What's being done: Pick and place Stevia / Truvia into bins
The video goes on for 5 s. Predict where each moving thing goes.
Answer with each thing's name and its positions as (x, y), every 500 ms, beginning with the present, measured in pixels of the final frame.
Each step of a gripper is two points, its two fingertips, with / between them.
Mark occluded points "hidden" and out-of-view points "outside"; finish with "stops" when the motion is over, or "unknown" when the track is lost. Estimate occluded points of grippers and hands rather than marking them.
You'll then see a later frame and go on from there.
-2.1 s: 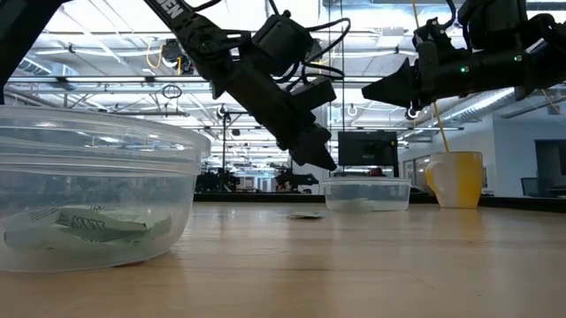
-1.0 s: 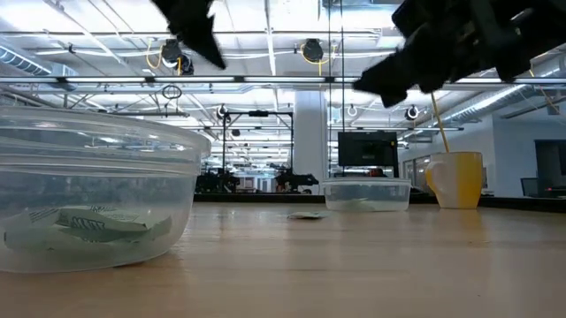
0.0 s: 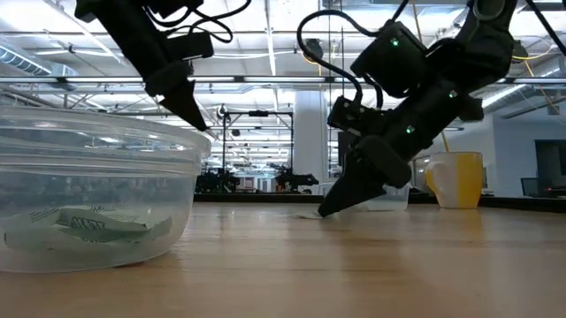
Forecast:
green sweetener packet: (310, 215) (311, 214) (304, 205) (274, 162) (245, 119) (200, 42) (147, 82) (118, 186) (123, 208) stops
robot's left gripper: (205, 128)/(206, 129) (205, 129)/(206, 130) (205, 128)/(206, 130) (205, 129)/(206, 130) (216, 120)/(217, 121) (217, 115)/(219, 116) (229, 103)/(232, 104) (230, 103)/(233, 103) (229, 98)/(233, 98) (182, 48)/(184, 45) (129, 49)/(129, 45)
robot's right gripper: (325, 209)/(327, 207) (323, 201)/(327, 201) (329, 214)/(332, 213) (326, 210)/(326, 210) (283, 152)/(284, 152) (231, 46)/(231, 47) (169, 77)/(169, 78) (180, 128)/(180, 130) (179, 57)/(175, 64) outside outside

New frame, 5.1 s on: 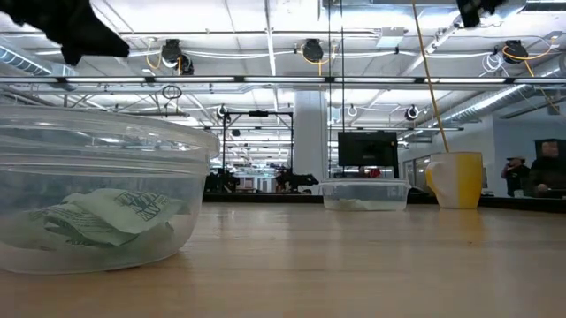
robot's left gripper: (130, 54)/(130, 49) (143, 66)/(142, 60) (137, 48)/(135, 42) (145, 74)/(143, 68) (145, 86)/(143, 81) stops
robot's right gripper: outside outside/(493, 3) outside/(492, 2) (504, 2)/(485, 17) (504, 39)/(485, 51) (505, 50)/(486, 61) stops

